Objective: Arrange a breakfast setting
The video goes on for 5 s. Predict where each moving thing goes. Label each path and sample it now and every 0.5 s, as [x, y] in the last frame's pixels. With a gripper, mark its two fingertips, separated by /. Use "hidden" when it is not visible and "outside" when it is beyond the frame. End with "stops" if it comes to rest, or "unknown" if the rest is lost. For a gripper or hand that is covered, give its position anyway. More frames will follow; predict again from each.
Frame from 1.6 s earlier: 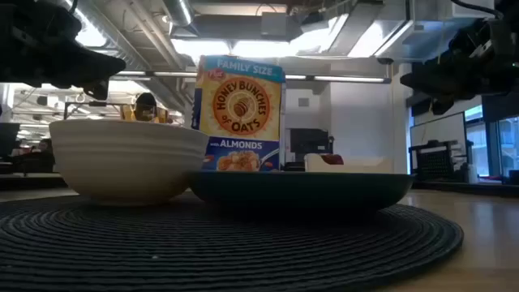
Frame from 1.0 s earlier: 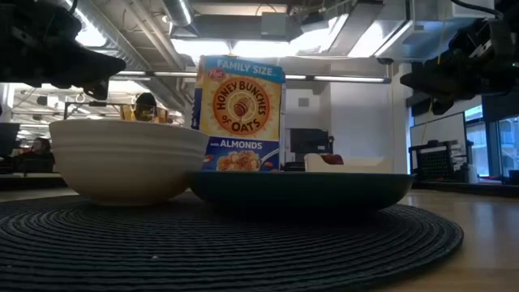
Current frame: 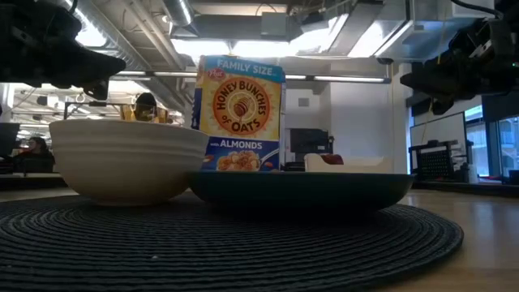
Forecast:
Honey Bunches of Oats cereal box: [238, 120] [238, 120] [238, 120] [238, 120] [238, 120] [238, 120] [238, 120] [238, 120] [245, 107] [254, 90] [262, 75]
robot's left gripper: [125, 66]/[125, 66] [125, 66]/[125, 66] [134, 69]/[134, 69] [126, 47]/[126, 47] [132, 34]/[132, 34] [160, 51]/[160, 42] [179, 37]/[185, 28] [181, 71]/[194, 67] [203, 105]/[211, 103] [218, 89]/[218, 88] [233, 41]/[233, 41]
robot's right gripper: [401, 81]/[401, 81] [399, 85]/[399, 85] [400, 52]/[400, 52] [400, 66]/[400, 66] [394, 58]/[393, 69] [362, 41]/[367, 56] [335, 33]/[342, 45] [331, 27]/[336, 40] [330, 25]/[335, 38] [314, 18]/[319, 31] outside

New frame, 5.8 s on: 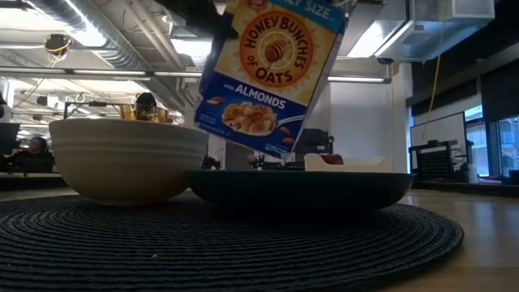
Honey Bunches of Oats cereal box: [271, 68] [272, 67] [274, 60] [280, 31] [285, 2] [274, 0] [162, 0] [182, 0] [203, 8] [209, 23] [205, 32]
robot's left gripper: [237, 36]/[237, 36] [239, 31]/[239, 31] [239, 32]/[239, 32] [219, 16]/[220, 6] [232, 30]/[233, 15] [218, 16]/[218, 15] outside outside [159, 2]/[158, 2] [176, 25]/[175, 25] [178, 29]/[177, 29]
robot's right gripper: outside/[287, 11] [282, 23]/[282, 24] [283, 21]/[283, 21] outside outside outside outside outside outside outside [241, 27]/[251, 50]

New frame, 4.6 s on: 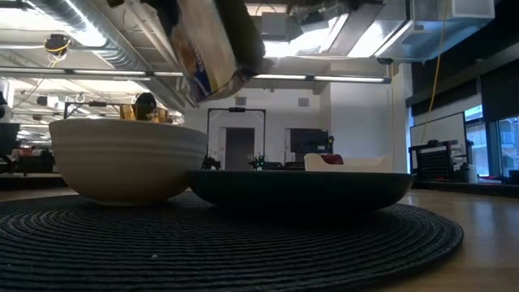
Honey Bunches of Oats cereal box: [209, 26] [204, 34] [185, 38] [158, 39] [142, 38] [137, 32] [135, 29] [137, 28] [131, 25] [132, 25] [136, 27]
robot's left gripper: [177, 24]/[176, 25] [178, 29]/[177, 29] [170, 25]/[169, 25] [165, 21]/[164, 22] [166, 11]/[165, 11] outside outside outside stops
robot's right gripper: outside/[297, 3] [236, 36]/[246, 58] [203, 59]/[214, 81] [186, 65]/[197, 88] [186, 77]/[198, 98] [171, 25]/[180, 52] [180, 34]/[191, 59] [176, 33]/[187, 56] [177, 35]/[189, 59] [177, 36]/[189, 59] [179, 40]/[191, 63]

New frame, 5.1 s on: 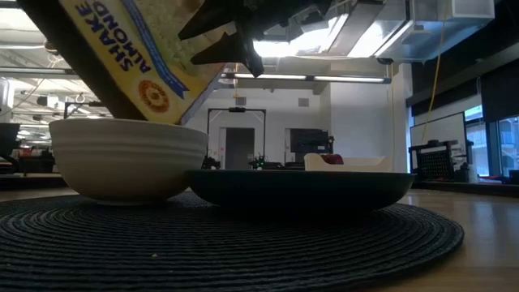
Honey Bunches of Oats cereal box: [136, 28] [133, 26] [131, 26] [132, 30] [136, 33] [146, 32] [165, 22] [196, 6] [219, 0] hidden hidden
robot's left gripper: outside outside outside [161, 4]/[160, 4] [160, 14]/[159, 14] [156, 17]/[155, 18] [152, 14]/[151, 14] outside outside outside outside
robot's right gripper: [179, 40]/[192, 63] [181, 44]/[194, 66] [181, 43]/[193, 66] [181, 43]/[193, 65] [180, 35]/[192, 59] outside/[197, 5] outside outside outside outside outside

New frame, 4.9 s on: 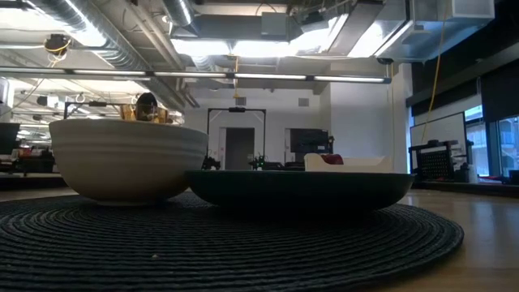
Honey Bunches of Oats cereal box: hidden hidden hidden [260, 15] [244, 56] [227, 98] [229, 115] [232, 119] stops
robot's left gripper: outside outside [248, 15]/[248, 15] outside [182, 3]/outside [167, 11]/outside [165, 16]/[170, 4] [176, 27]/[181, 14] [179, 21]/[184, 8] [177, 15]/outside [182, 29]/[180, 9]
robot's right gripper: outside outside outside outside [243, 7]/[243, 7] [224, 55]/[224, 55] [240, 74]/[240, 74] [246, 72]/[248, 76] [251, 51]/[255, 60] [261, 1]/[264, 15] outside/[306, 10]

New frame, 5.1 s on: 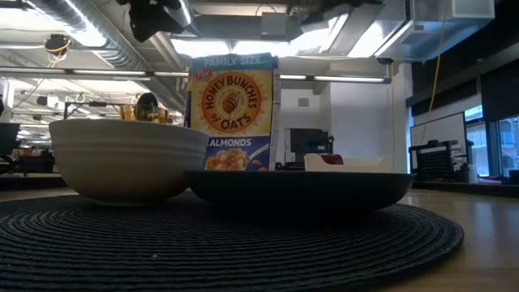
robot's left gripper: [182, 33]/[180, 12] [227, 10]/outside [248, 26]/[247, 2] [244, 18]/outside [243, 25]/[245, 5] [243, 25]/[245, 7] [247, 15]/outside outside outside outside [282, 86]/[282, 85]
robot's right gripper: outside/[316, 14] outside outside outside outside outside outside outside outside outside outside

